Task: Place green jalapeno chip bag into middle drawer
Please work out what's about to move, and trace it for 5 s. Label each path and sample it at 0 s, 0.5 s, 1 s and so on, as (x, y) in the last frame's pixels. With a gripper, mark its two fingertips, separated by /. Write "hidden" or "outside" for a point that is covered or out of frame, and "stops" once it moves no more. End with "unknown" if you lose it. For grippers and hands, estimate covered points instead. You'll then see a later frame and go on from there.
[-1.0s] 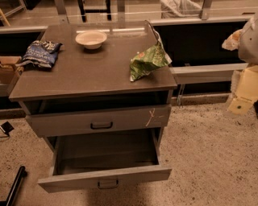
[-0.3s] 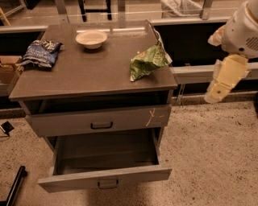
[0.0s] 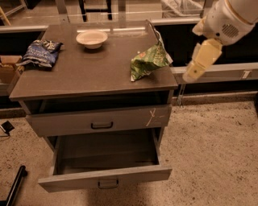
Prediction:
green jalapeno chip bag: (150, 60) (150, 60) (150, 60) (150, 60) (148, 60) (144, 59) (137, 56) (135, 58) (140, 73) (135, 92) (127, 105)
robot gripper with yellow fingers: (188, 80)/(187, 72) (168, 62)/(168, 55) (158, 57)/(159, 49) (154, 62)/(155, 53) (153, 64)/(154, 56) (152, 59)/(153, 54) (146, 47)/(148, 40) (144, 44)/(146, 36) (150, 59)/(151, 51) (144, 69)/(144, 62) (137, 82)/(136, 76)

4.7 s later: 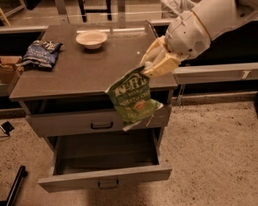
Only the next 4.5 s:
green jalapeno chip bag: (133, 98) (125, 109) (116, 119) (113, 132) (118, 148) (117, 146) (117, 147) (116, 153) (115, 155) (118, 152)
robot gripper with yellow fingers: (143, 73)/(141, 66) (134, 86)/(133, 81) (125, 100)/(124, 95) (121, 115)/(119, 111) (123, 134)/(122, 130) (123, 139)/(121, 135) (122, 141)/(121, 137) (121, 146)/(119, 142) (120, 148)/(119, 143) (120, 151)/(119, 139)

